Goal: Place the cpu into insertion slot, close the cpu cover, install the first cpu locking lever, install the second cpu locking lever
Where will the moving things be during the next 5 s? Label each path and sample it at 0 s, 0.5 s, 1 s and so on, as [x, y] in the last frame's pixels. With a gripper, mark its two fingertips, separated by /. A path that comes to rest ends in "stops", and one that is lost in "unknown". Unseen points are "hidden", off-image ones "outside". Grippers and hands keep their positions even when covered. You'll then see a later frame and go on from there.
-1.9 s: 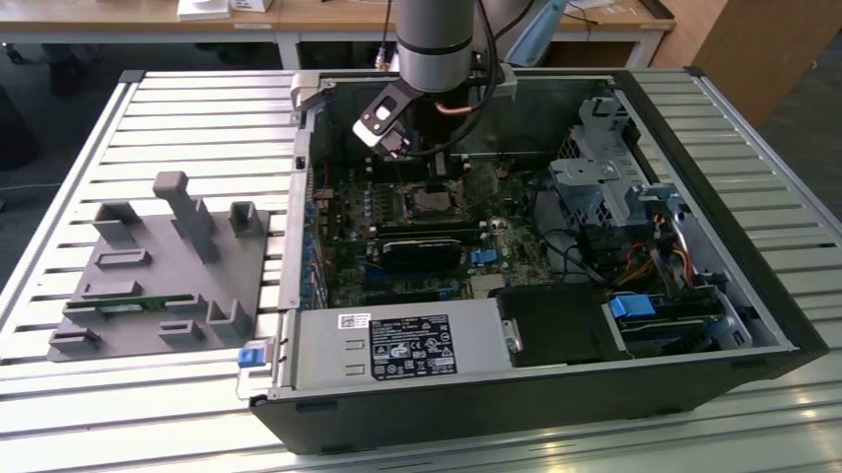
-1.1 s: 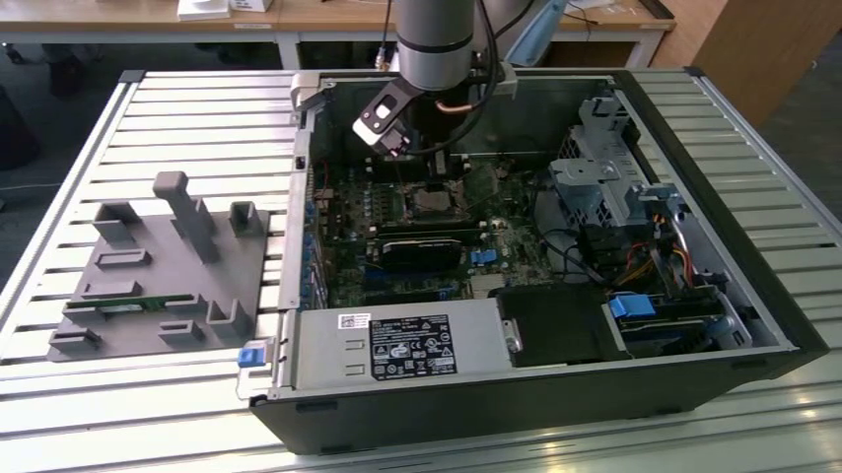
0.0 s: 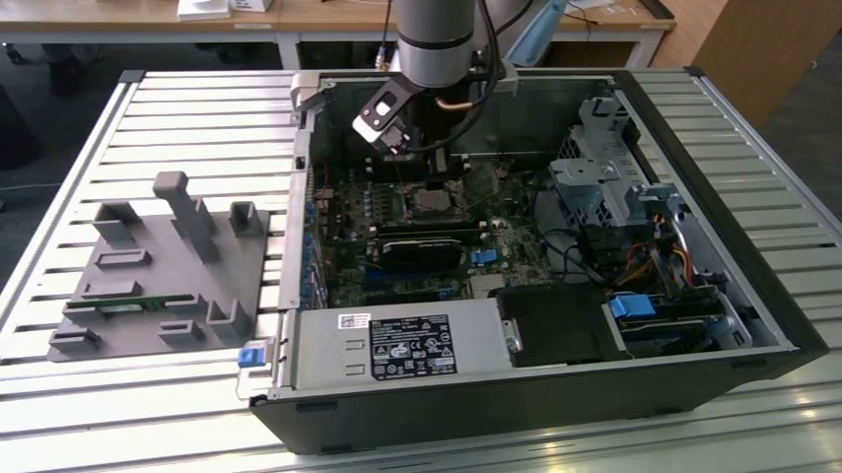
gripper: [435, 196]/[435, 196] [435, 195]/[435, 195] [435, 192]/[435, 192] [436, 190]/[435, 190] [436, 191]/[436, 191] [436, 195]/[436, 194] [439, 196]/[439, 196] [440, 196]/[440, 196] [441, 192]/[440, 191] [442, 188]/[442, 187] [449, 184]/[449, 184]

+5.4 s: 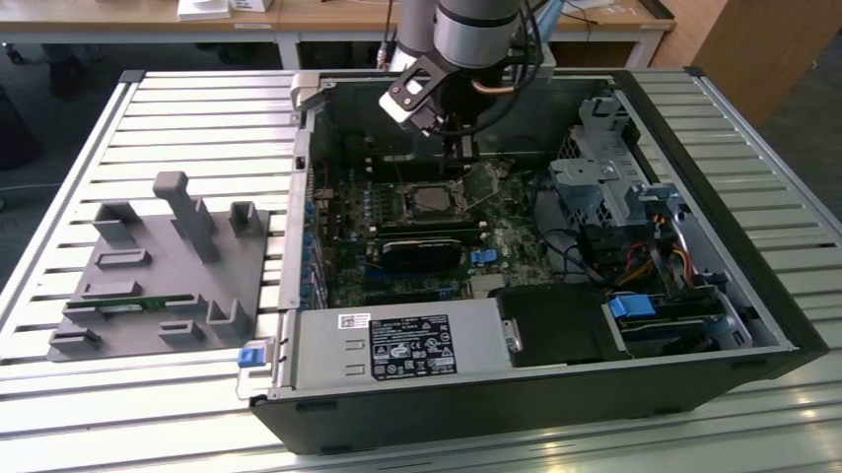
gripper: [450, 182]/[450, 182] [454, 182]/[454, 182] [457, 181]/[457, 180] [458, 177]/[458, 177] [462, 177]/[462, 177] [467, 177]/[467, 176] [473, 177]/[473, 176] [475, 177]/[475, 176] [478, 177]/[478, 176] stops

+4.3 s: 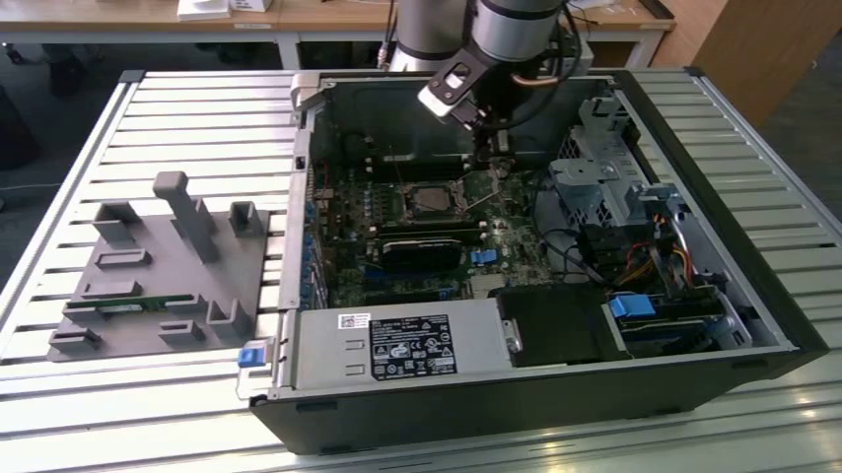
gripper: [479, 177]/[479, 176] [482, 177]/[482, 177] [488, 177]/[487, 177] [492, 177]/[492, 177] [494, 178]/[494, 177] [497, 178]/[497, 177] [501, 178]/[501, 177] [504, 178]/[504, 178] stops

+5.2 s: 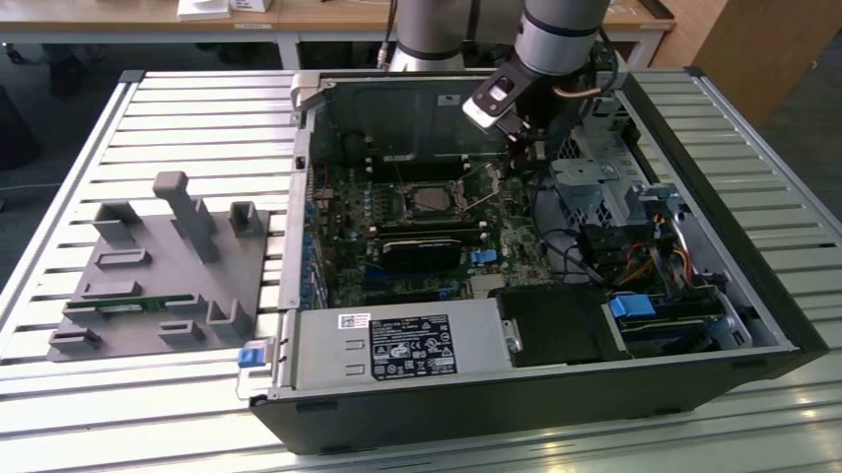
gripper: [510, 182]/[510, 182] [510, 185]/[510, 185] [506, 185]/[506, 185] [503, 186]/[503, 186] [502, 186]/[502, 186] [500, 186]/[500, 186] [499, 186]/[499, 186] [497, 186]/[497, 186] [495, 186]/[495, 186] stops

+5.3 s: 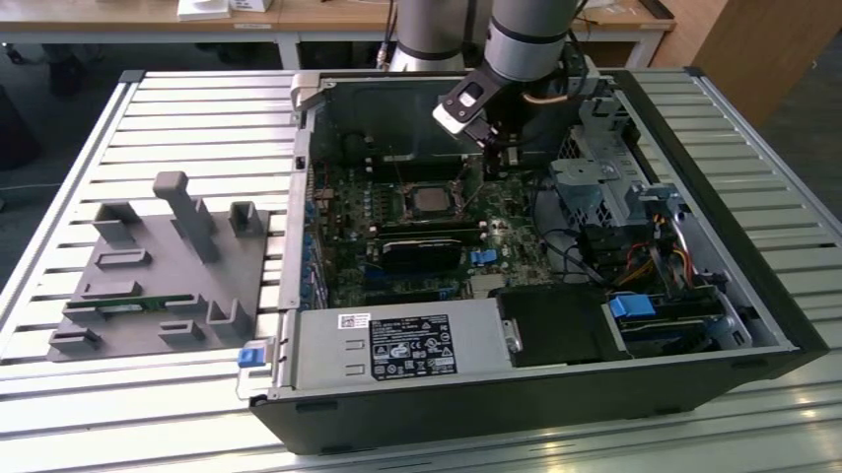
metal cpu locking lever: [474, 188] [471, 187] [468, 187] [465, 187] [463, 187] [462, 187] [460, 188] [459, 188] [457, 189] [453, 191] [447, 194]
gripper: [488, 187]/[488, 187] [485, 187]/[484, 187] [478, 188]/[478, 187] [473, 188]/[473, 188] [471, 189]/[471, 188] [468, 189]/[468, 189] [466, 189]/[466, 189] [463, 191]/[463, 190] [460, 194]/[460, 193] [451, 196]/[451, 195] [442, 198]/[442, 197]

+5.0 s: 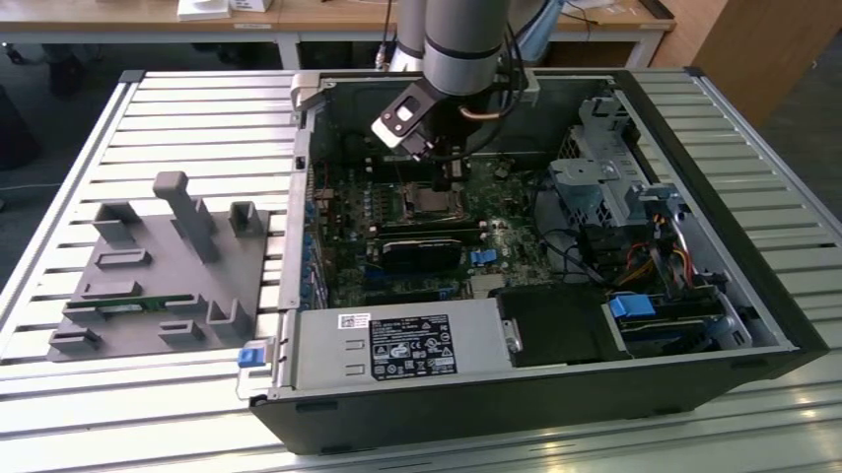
metal cpu locking lever: [447, 194] [444, 197] [441, 200] [440, 203] [439, 206] stops
gripper: [442, 198]/[442, 197] [437, 199]/[437, 199] [430, 202]/[430, 201] [424, 203]/[424, 203] stops

